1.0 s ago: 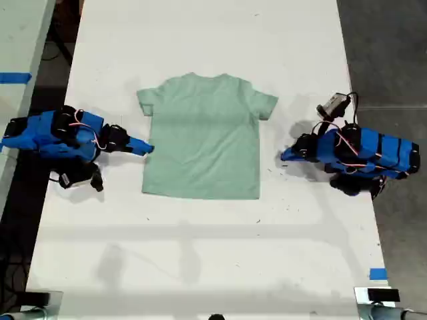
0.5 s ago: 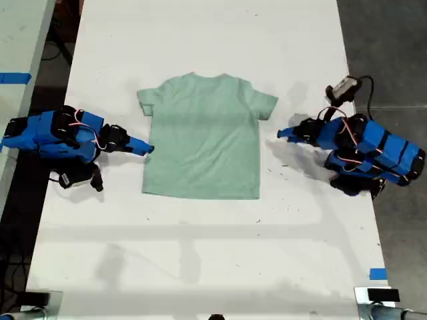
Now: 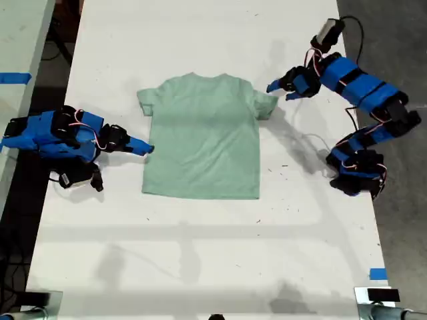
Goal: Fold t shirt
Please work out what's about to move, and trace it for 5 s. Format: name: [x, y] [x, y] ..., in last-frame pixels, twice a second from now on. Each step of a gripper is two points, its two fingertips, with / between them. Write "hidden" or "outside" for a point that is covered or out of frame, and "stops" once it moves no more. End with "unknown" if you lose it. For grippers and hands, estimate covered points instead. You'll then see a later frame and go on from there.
light green t-shirt: [204, 133] [205, 133] [200, 138] stops
robot's right gripper: [287, 92]/[299, 99] [272, 94]/[275, 95] [208, 108]/[209, 108] [249, 93]/[251, 94] [283, 155]/[283, 155] [286, 157]/[286, 157] stops

